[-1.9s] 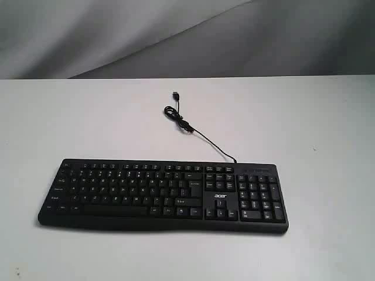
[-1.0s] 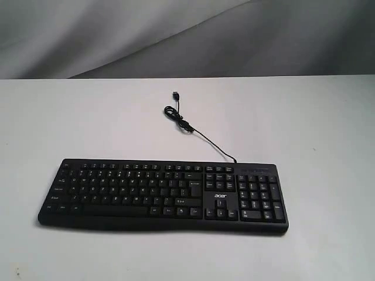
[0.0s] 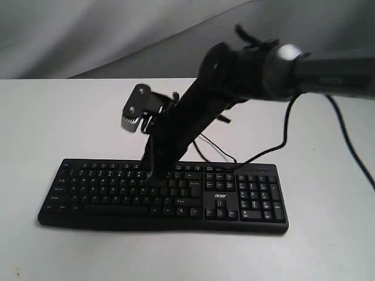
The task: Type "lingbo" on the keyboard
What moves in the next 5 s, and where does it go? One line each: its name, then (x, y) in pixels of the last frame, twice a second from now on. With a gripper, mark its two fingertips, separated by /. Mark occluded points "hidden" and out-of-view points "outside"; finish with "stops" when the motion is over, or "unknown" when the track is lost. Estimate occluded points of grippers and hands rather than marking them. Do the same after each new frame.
robot's right gripper: (144, 162)/(144, 162) (143, 178)/(143, 178) (144, 183)/(144, 183) (146, 187)/(146, 187) (146, 185)/(146, 185) (138, 175)/(138, 175) (137, 176)/(137, 176) (135, 175)/(135, 175) (119, 187)/(119, 187) (120, 195)/(120, 195) (120, 197)/(120, 197)

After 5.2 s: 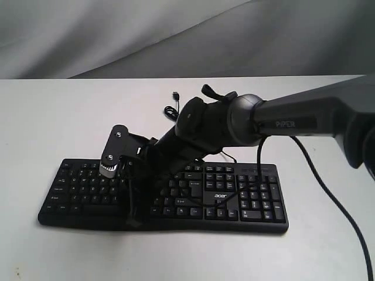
robot's right gripper: (120, 196)/(120, 196) (111, 183)/(111, 183) (102, 186)/(102, 186) (105, 185)/(105, 185) (107, 187)/(107, 187) (103, 188)/(103, 188) (108, 193)/(108, 193) (110, 197)/(110, 197) (121, 166)/(121, 166) (144, 170)/(144, 170) (146, 175)/(146, 175)

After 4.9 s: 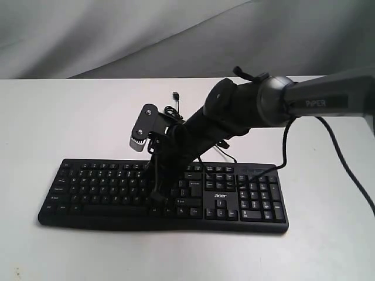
robot's right gripper: (145, 173)/(145, 173) (147, 178)/(147, 178) (148, 180)/(148, 180) (137, 145)/(137, 145) outside outside outside outside outside outside outside

